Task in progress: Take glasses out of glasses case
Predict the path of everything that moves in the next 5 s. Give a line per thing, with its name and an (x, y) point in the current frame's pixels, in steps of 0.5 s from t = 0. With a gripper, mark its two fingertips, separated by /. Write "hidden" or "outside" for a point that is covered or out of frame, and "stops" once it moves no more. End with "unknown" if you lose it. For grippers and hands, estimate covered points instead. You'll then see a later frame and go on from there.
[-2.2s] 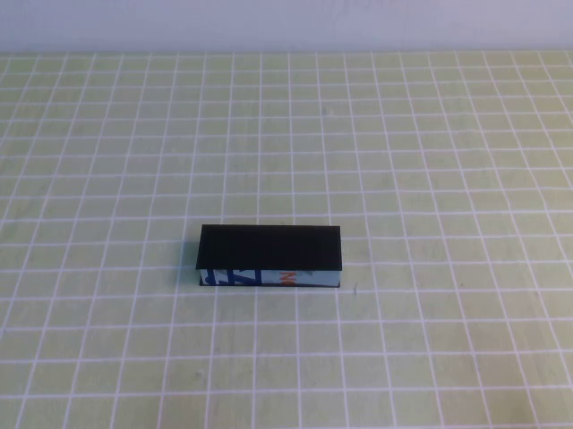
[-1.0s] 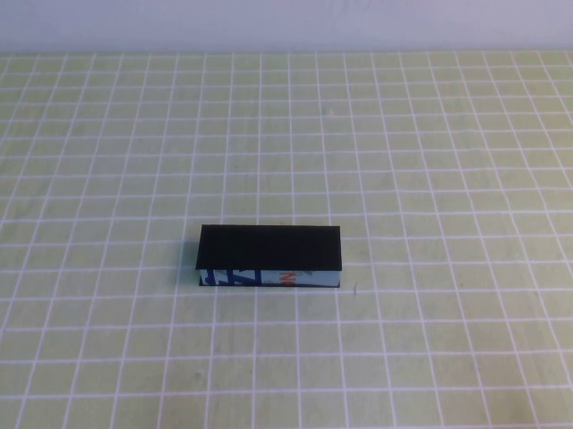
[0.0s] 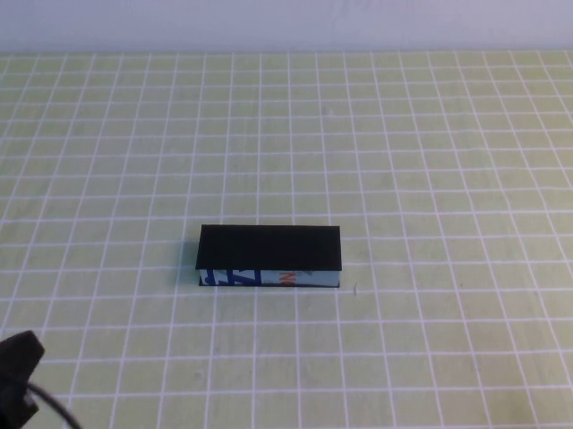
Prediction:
robot's left gripper: (31, 348)/(31, 348) (117, 203)/(117, 203) (198, 119)/(198, 119) (252, 172)/(252, 172) (248, 220)/(248, 220) (244, 229)/(244, 229) stops
robot's right gripper: outside outside outside outside outside outside outside (362, 256)/(362, 256) (276, 297)/(283, 266) (271, 286)/(273, 257) (272, 286)/(272, 262)

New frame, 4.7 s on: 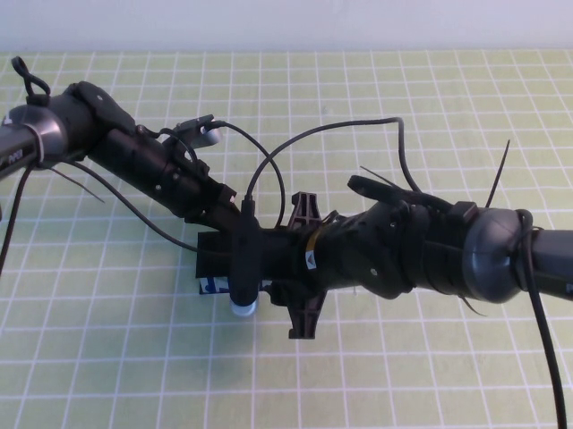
robot's left gripper: (244, 231)/(244, 231) (244, 232)/(244, 232) (245, 232)/(245, 232) (245, 232)/(245, 232) (245, 231)/(245, 231) (246, 221)/(246, 221) (178, 117)/(178, 117) (203, 252)/(203, 252) (206, 247)/(206, 247) (209, 239)/(209, 239) (211, 240)/(211, 240)
robot's right gripper: (270, 285)/(271, 258) (271, 279)/(271, 262) (272, 273)/(272, 260) (270, 280)/(270, 258) (269, 269)/(269, 265) (267, 252)/(267, 250) (266, 248)/(267, 247) (266, 248)/(266, 246) (261, 233)/(261, 233) (261, 235)/(261, 234) (262, 237)/(267, 217)

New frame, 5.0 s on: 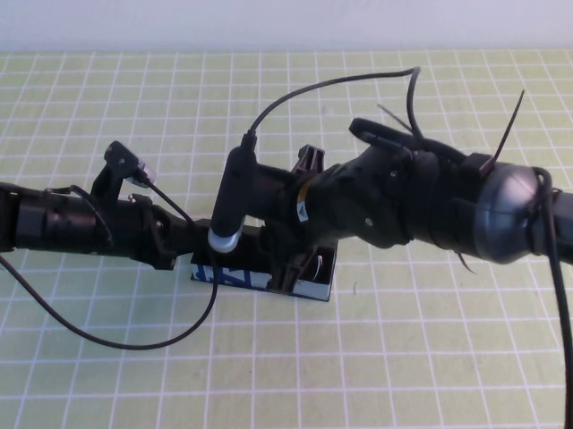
black glasses case with blue printed sides: (264, 258) (264, 258) (265, 249) (267, 238) stops
robot's left gripper: (211, 240)/(211, 240) (211, 241)/(211, 241) (211, 246)/(211, 246) (216, 253)/(216, 253) (223, 236)/(223, 236) (211, 210)/(211, 210) (210, 207)/(210, 207) (210, 207)/(210, 207) (211, 212)/(211, 212) stops
robot's right gripper: (262, 237)/(267, 217) (255, 277)/(255, 276) (289, 243)/(289, 243) (297, 199)/(297, 199) (295, 218)/(296, 218) (279, 220)/(279, 220) (260, 250)/(268, 231) (255, 256)/(262, 236) (258, 263)/(264, 243) (251, 243)/(257, 223) (258, 257)/(264, 237)

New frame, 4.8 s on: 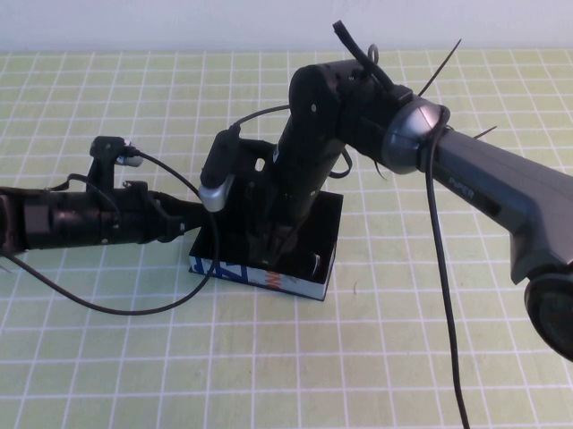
black-framed glasses: (265, 256) (266, 255) (267, 253) (267, 251) (270, 223) (323, 158) (411, 148) (432, 222) (426, 239) (423, 249) (423, 249)
robot's left gripper: (211, 213)/(211, 213) (211, 214)/(211, 214) (213, 213)/(213, 213) (213, 215)/(213, 215) (215, 215)/(215, 215) (200, 184)/(200, 184) (193, 166)/(193, 166) (193, 166)/(193, 166) (193, 166)/(193, 166) (173, 138)/(173, 138) (100, 128)/(100, 128)
robot's right gripper: (255, 254)/(261, 234) (258, 254)/(264, 234) (258, 260)/(264, 240) (261, 255)/(263, 249) (267, 237)/(268, 235) (278, 157)/(279, 155) (435, 136)/(437, 135) (422, 226)/(424, 226) (413, 235)/(435, 237) (455, 187)/(462, 187) outside

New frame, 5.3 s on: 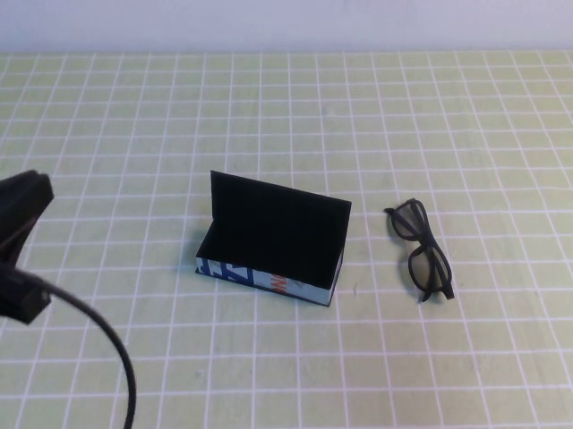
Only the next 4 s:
robot's left gripper: (40, 182)/(40, 182) outside outside outside outside outside outside outside outside

